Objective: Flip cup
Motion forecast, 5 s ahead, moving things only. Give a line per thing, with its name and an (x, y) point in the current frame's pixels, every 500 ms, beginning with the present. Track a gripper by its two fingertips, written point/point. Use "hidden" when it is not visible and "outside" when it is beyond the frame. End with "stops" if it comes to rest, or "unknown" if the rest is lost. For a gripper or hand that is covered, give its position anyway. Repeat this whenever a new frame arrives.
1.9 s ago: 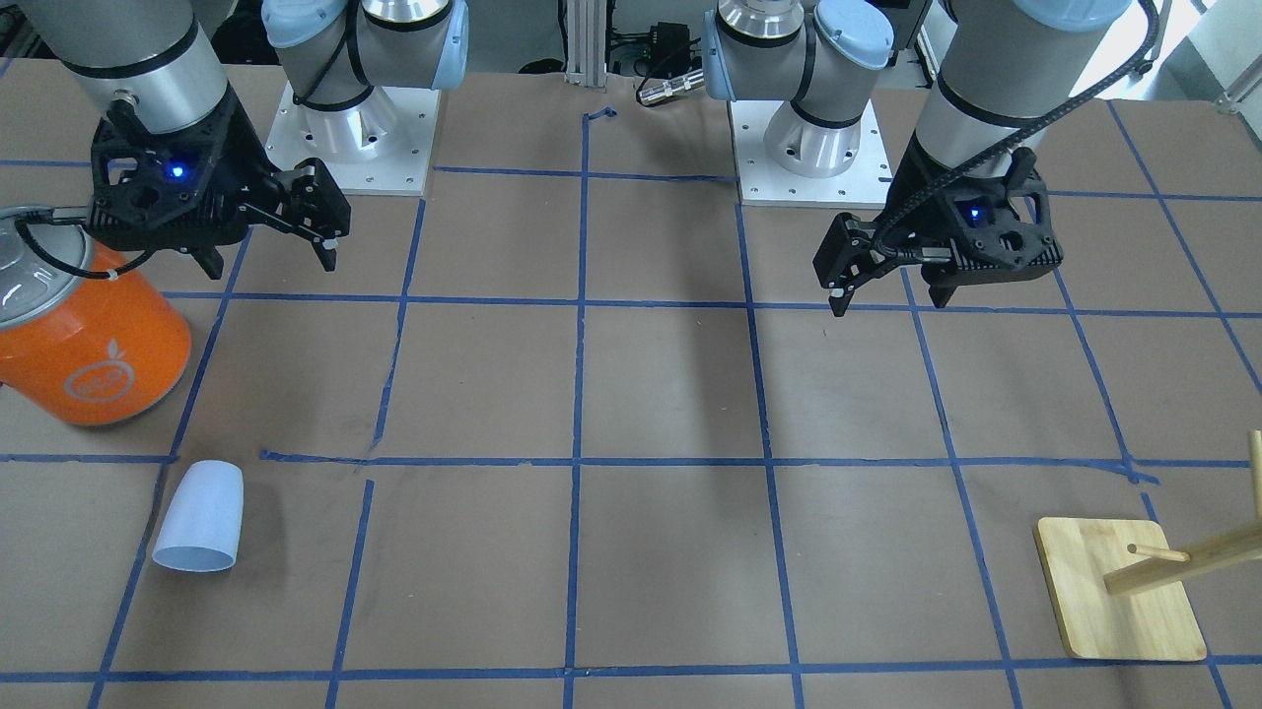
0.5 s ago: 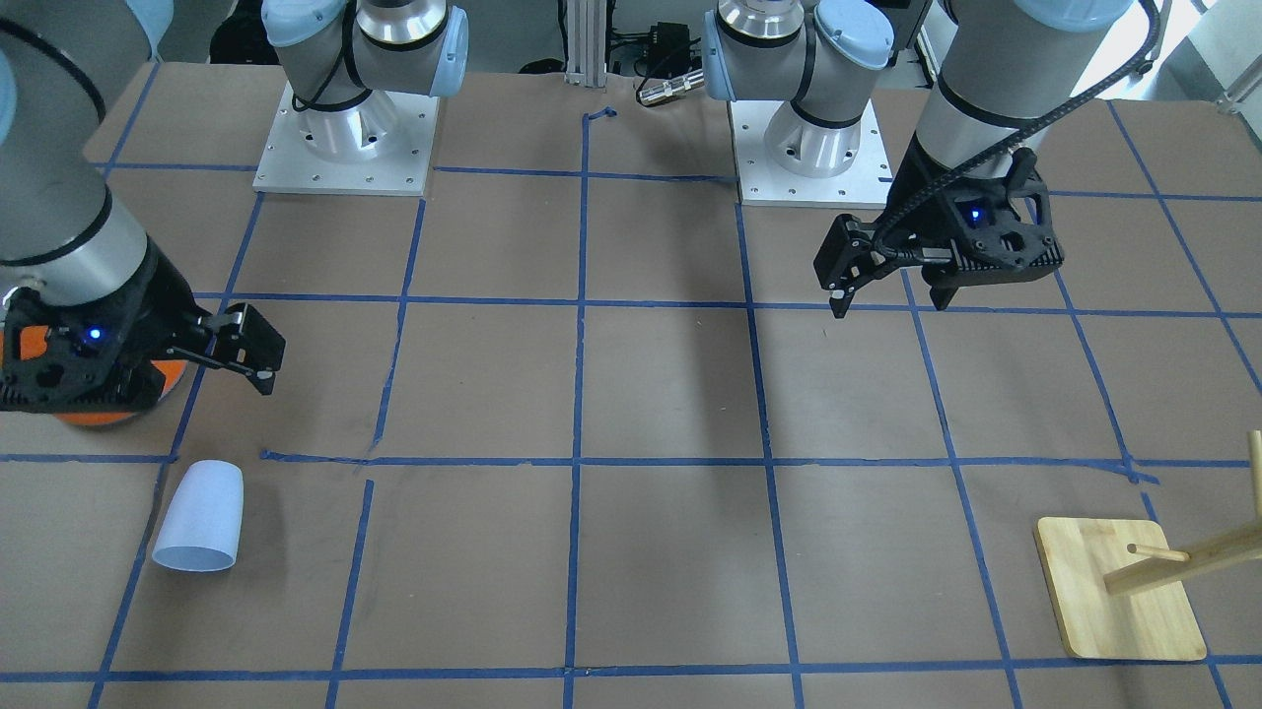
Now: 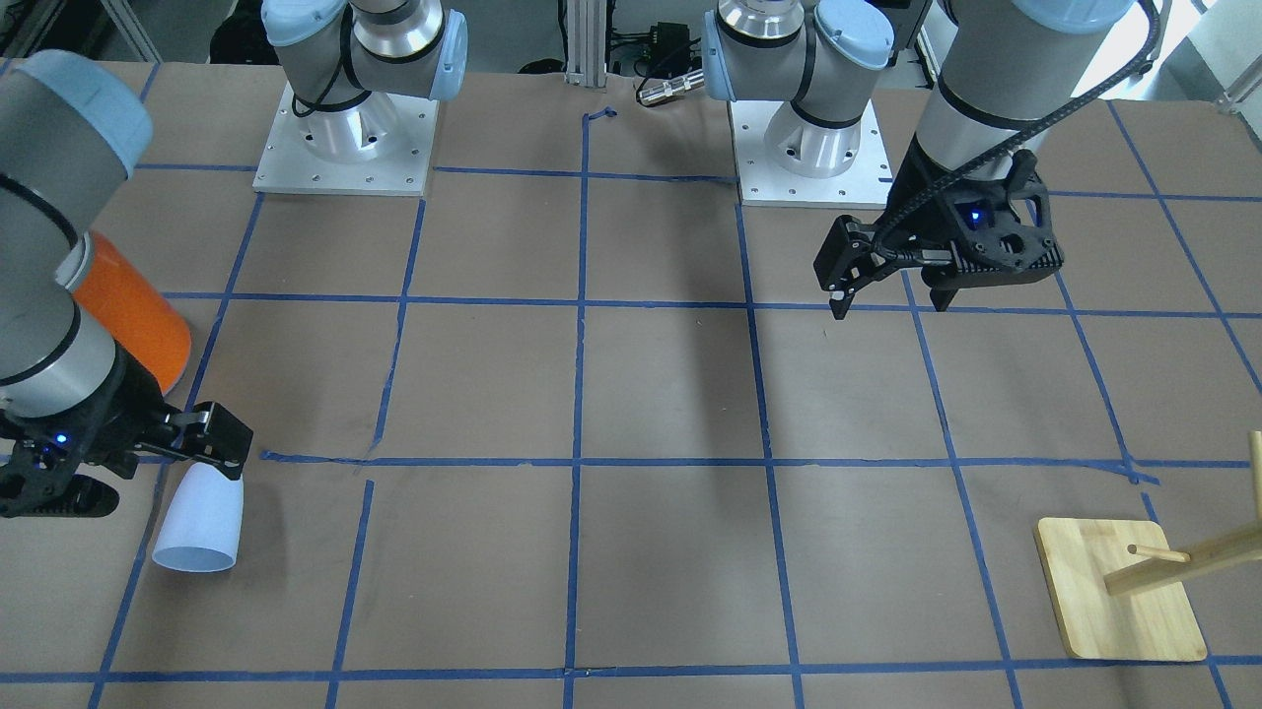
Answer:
light blue cup: (199, 518) (199, 518) (200, 518) (201, 518) (200, 517) (249, 509) (330, 496) (494, 481) (606, 469) (615, 466) (619, 467)
robot's left gripper: (930, 307)/(840, 313) (930, 307)/(840, 313) (930, 307)/(840, 314) (930, 308)/(840, 314) (930, 308)/(840, 314) (931, 308)/(840, 314) (937, 310)/(847, 316) (952, 311)/(862, 319) stops
robot's right gripper: (226, 487)/(132, 484) (215, 514)/(126, 513) (228, 520)/(144, 520) (233, 535)/(151, 536) (241, 540)/(173, 541) (239, 530)/(165, 536) (427, 490)/(355, 518) (612, 456)/(570, 501) (642, 449)/(623, 500) (645, 443)/(635, 494) (644, 437)/(632, 497)

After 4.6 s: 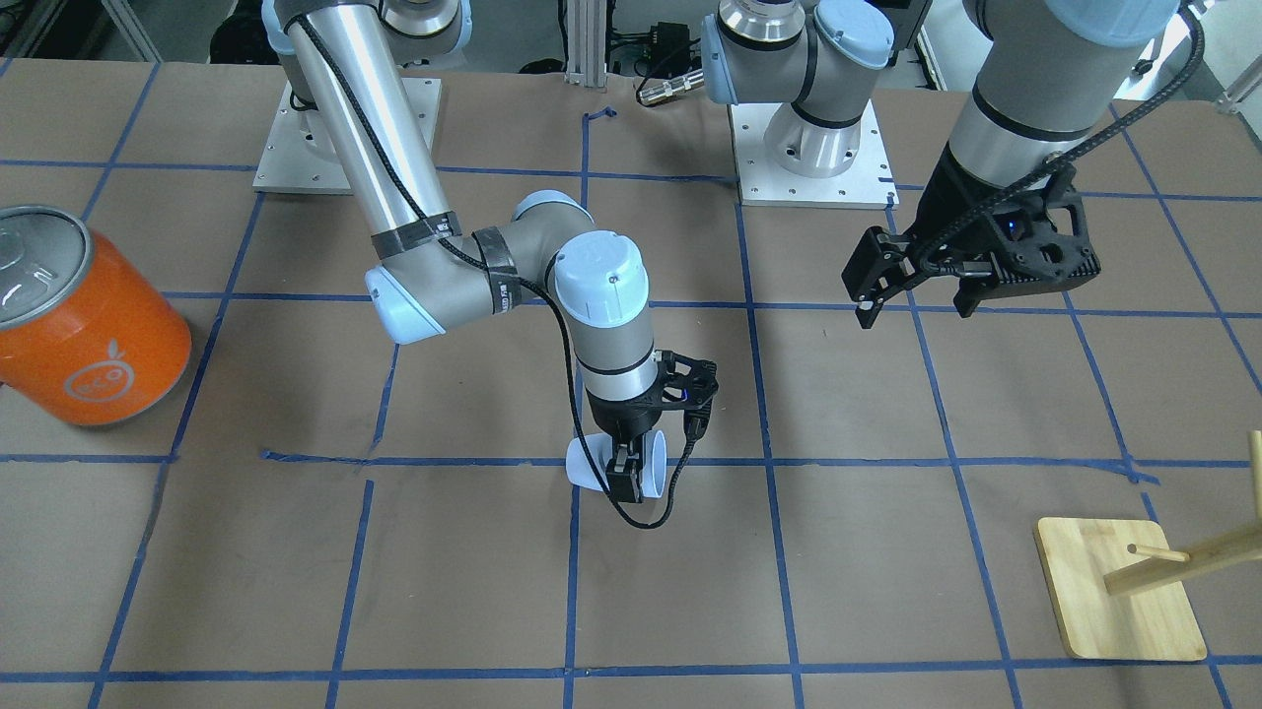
light blue cup: (617, 465) (620, 468) (623, 472) (623, 473) (623, 473) (623, 473) (622, 472) (620, 471) (633, 482) (684, 515) (762, 549)
robot's left gripper: (953, 312)/(865, 321) (951, 312)/(864, 320) (948, 307)/(862, 316) (913, 361)/(830, 367) (795, 458)/(722, 456) (718, 491)/(649, 492) (677, 502)/(612, 502) (646, 501)/(600, 502) (624, 505)/(611, 506) (654, 536)/(644, 537) (691, 548)/(684, 549)
robot's right gripper: (644, 442)/(634, 494) (644, 436)/(632, 496) (598, 416)/(566, 480) (465, 335)/(398, 396) (381, 289)/(288, 335) (365, 256)/(264, 284) (366, 225)/(263, 232) (343, 225)/(242, 224) (334, 223)/(233, 220) stops

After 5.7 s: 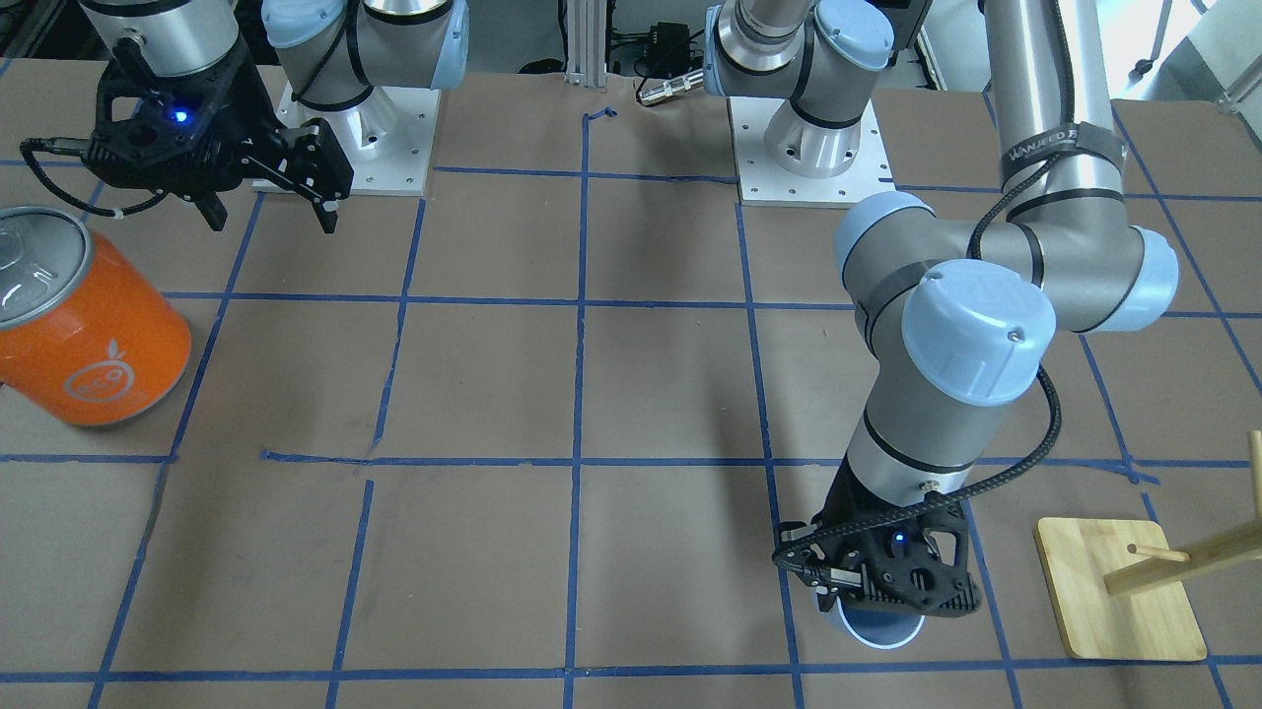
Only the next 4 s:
light blue cup: (877, 601) (888, 595) (898, 590) (909, 585) (895, 571) (888, 563) stops
robot's left gripper: (830, 605)/(822, 604) (878, 608)/(870, 607) (880, 599)/(872, 599) (876, 598)/(868, 597) (870, 592)/(861, 591) (894, 582)/(847, 576) (936, 507)/(847, 497) (968, 372)/(873, 367) (949, 298)/(856, 296)
robot's right gripper: (329, 226)/(227, 223) (328, 227)/(227, 225) (316, 235)/(215, 232) (302, 241)/(202, 236) (304, 246)/(200, 243) (307, 252)/(199, 253) (312, 255)/(205, 259) (311, 251)/(204, 255) (308, 239)/(199, 242)

